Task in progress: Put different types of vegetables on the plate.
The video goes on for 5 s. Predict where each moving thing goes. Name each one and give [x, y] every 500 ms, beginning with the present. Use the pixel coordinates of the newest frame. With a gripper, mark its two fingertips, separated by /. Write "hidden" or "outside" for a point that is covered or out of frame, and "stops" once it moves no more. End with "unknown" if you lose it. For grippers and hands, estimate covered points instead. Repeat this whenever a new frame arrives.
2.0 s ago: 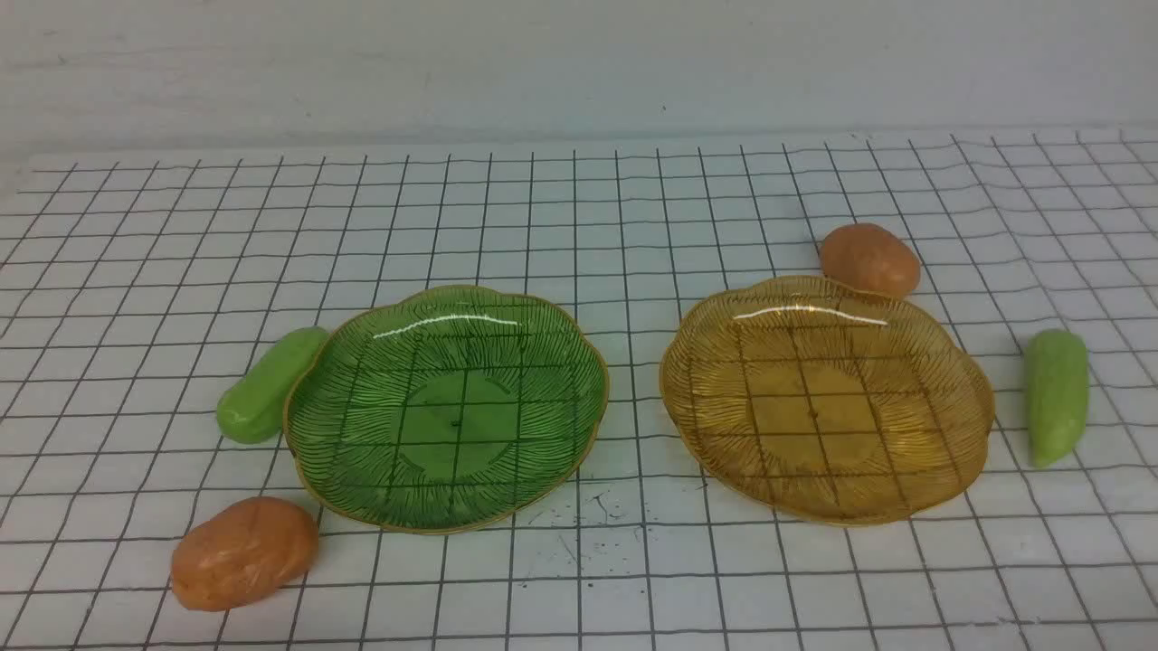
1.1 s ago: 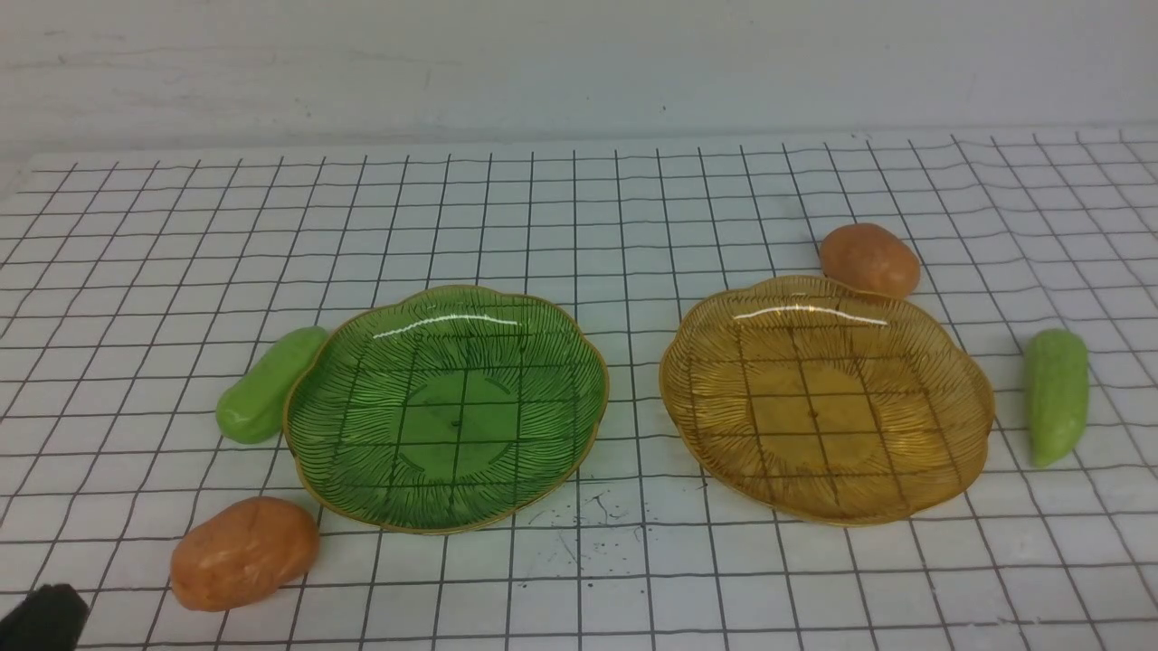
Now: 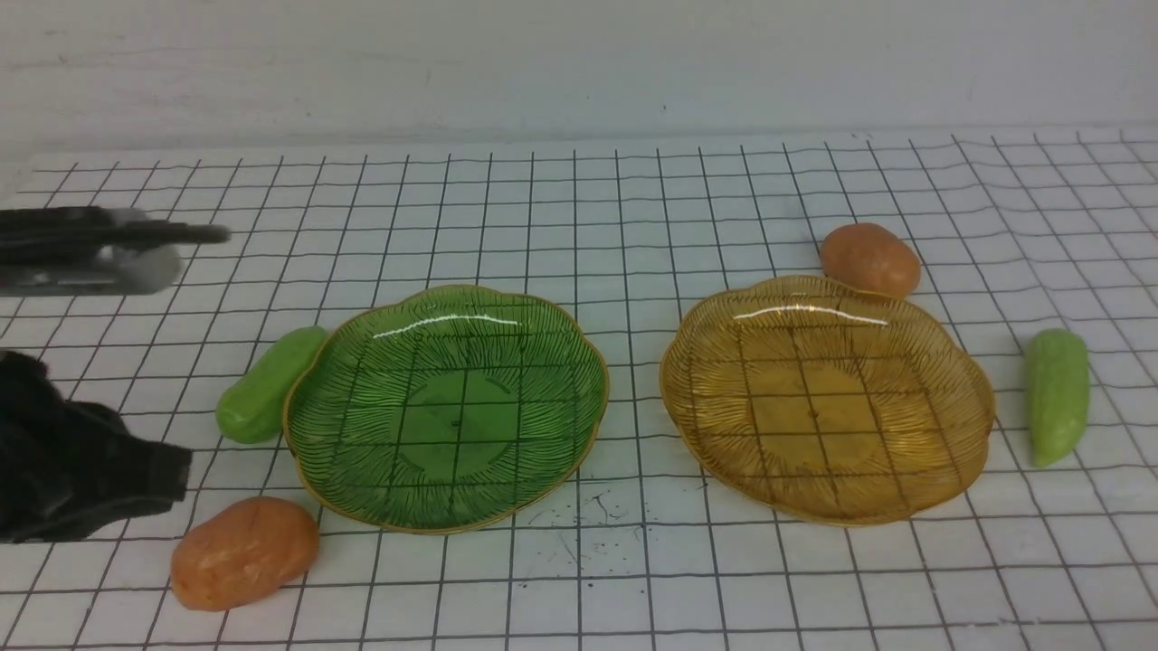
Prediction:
large brown potato: [244, 553] [244, 553] [244, 553] [240, 562] [234, 585] [294, 518] [353, 452] [411, 410] [384, 380] [416, 401] [391, 391]
small brown potato: [870, 262] [870, 262] [870, 262] [870, 262] [870, 262] [870, 262] [870, 262] [870, 262] [870, 262] [906, 186] [702, 61]
robot's left gripper: [161, 488]/[161, 488] [246, 499]/[248, 500] [231, 451]/[288, 513] [232, 521]/[281, 580] [228, 542]/[284, 569] [330, 362]/[389, 376] [361, 395]/[413, 410] [367, 366]/[427, 376] [350, 348]/[350, 348] [279, 388]/[279, 388] [257, 445]/[257, 445]
robot's right gripper: outside outside [1086, 540]/[1086, 540] [1085, 539]/[1085, 539] [1067, 443]/[1067, 443] [1094, 292]/[1094, 292] [1058, 196]/[1059, 196] [956, 167]/[1011, 181] [834, 227]/[901, 230] [863, 160]/[926, 160] [641, 37]/[711, 50]

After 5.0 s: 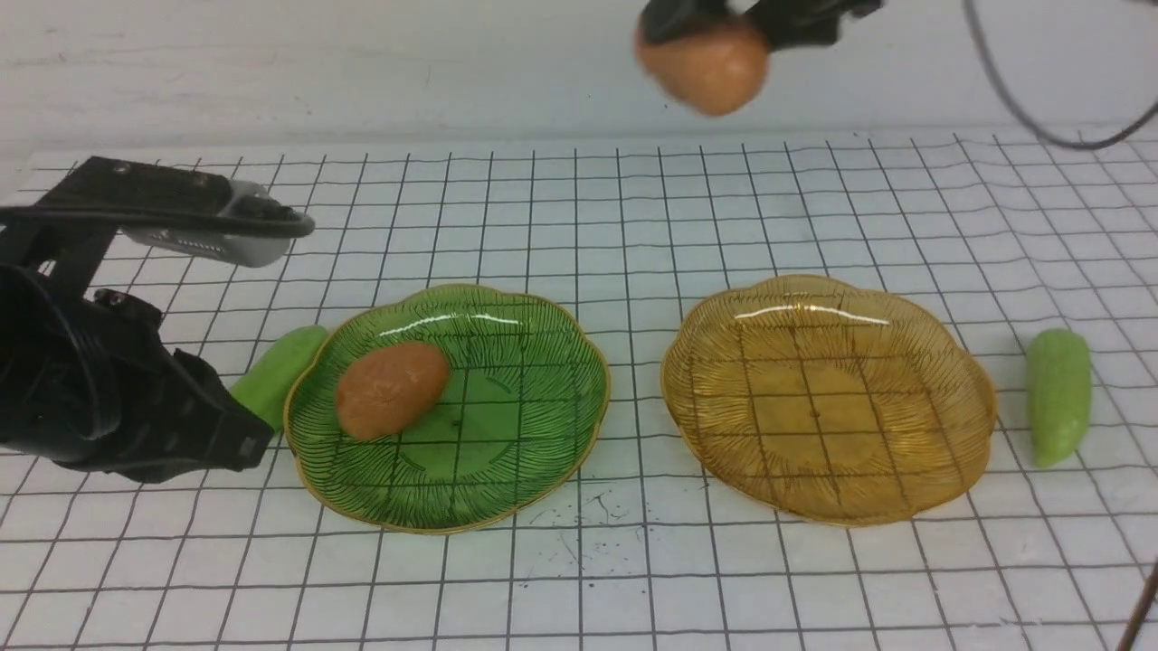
small brown potato: [702, 61] [579, 289] [525, 385] [522, 393] stops
rounded green cucumber: [273, 385] [273, 385] [273, 385] [275, 384] [250, 341] [205, 269] [630, 230] [779, 344] [767, 409] stops
pointed green cucumber: [1057, 394] hidden [1057, 394] [1057, 394] [1057, 394] [1057, 394] [1057, 394] [1057, 394] [1048, 391] [982, 363] [916, 336]
robot's left gripper: [257, 445]/[257, 445] [231, 412]/[231, 412] [195, 371]/[201, 372] [196, 377]/[258, 385] [213, 415]/[271, 420] [160, 355]/[204, 355] [523, 270]/[564, 285] [743, 388]/[780, 410] [673, 356]/[731, 393] [598, 204]/[598, 204] [419, 293]/[419, 293]
robot's right gripper: [641, 37]/[711, 50] [475, 362]/[541, 348] [457, 315]/[538, 304] [654, 78]/[741, 64] outside outside outside [1107, 323]/outside [1028, 383]/[1090, 411] [1081, 210]/[1136, 228] [886, 288]/[940, 293]

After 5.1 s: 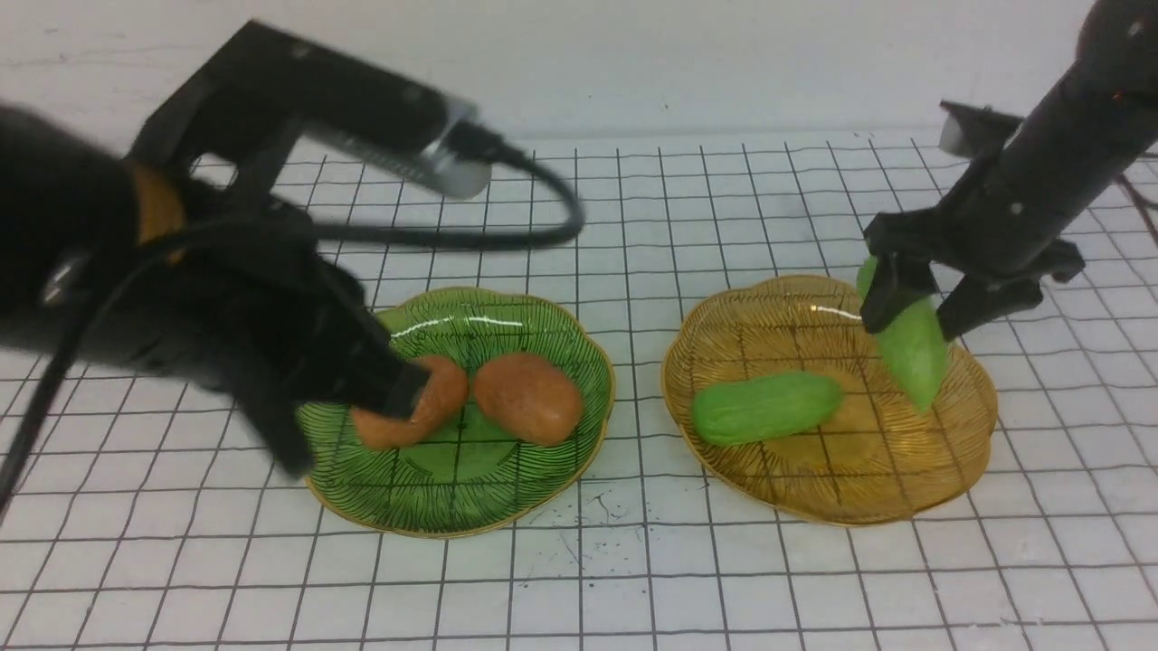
pointed green cucumber: [903, 331] [894, 390] [888, 412] [891, 415] stops
robot's left gripper: [373, 341]/[373, 341] [205, 452]/[205, 452] [222, 345]/[222, 345] [208, 306]/[208, 306] outside outside [87, 643]/[87, 643] outside stops
robot's right gripper: [870, 324]/[933, 331] [909, 279]/[971, 285] outside outside outside outside outside outside outside outside outside

